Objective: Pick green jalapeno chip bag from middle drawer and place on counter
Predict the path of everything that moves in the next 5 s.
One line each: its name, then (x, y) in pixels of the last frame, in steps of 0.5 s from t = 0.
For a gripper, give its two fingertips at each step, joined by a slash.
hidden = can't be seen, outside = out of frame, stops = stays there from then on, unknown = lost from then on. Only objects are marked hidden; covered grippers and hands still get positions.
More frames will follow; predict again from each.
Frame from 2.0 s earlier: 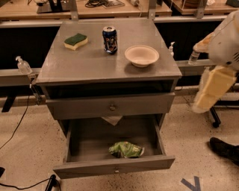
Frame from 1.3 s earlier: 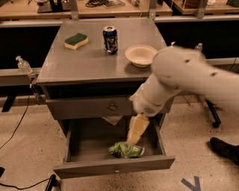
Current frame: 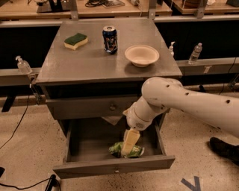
green jalapeno chip bag: (127, 150) (127, 150) (127, 150) (126, 150) (128, 148) (131, 142) (136, 133) (138, 115) (140, 98) (139, 75) (133, 57)
robot gripper: (124, 154)/(124, 113) (122, 157)/(123, 127) (119, 152)/(120, 140) (118, 152)/(120, 146) (121, 147)/(122, 143) (124, 139)/(126, 134) (131, 128)/(133, 123) (135, 111)/(135, 105) (139, 94)/(138, 88) (137, 70)/(136, 62) (131, 51)/(128, 44)

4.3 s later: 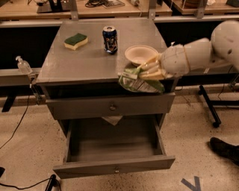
green jalapeno chip bag: (141, 81) (135, 63) (124, 53) (110, 47) (96, 41) (93, 42) (90, 42) (91, 48) (91, 55) (91, 59) (91, 59)
robot gripper: (140, 76)/(139, 69) (133, 58)/(131, 50) (121, 47)/(119, 40) (107, 41)/(104, 34) (92, 35)/(90, 29) (89, 35)/(88, 29) (85, 35)/(85, 29) (84, 41)/(85, 33) (82, 48)/(84, 32) (82, 54)/(86, 26) (84, 56)/(88, 19)

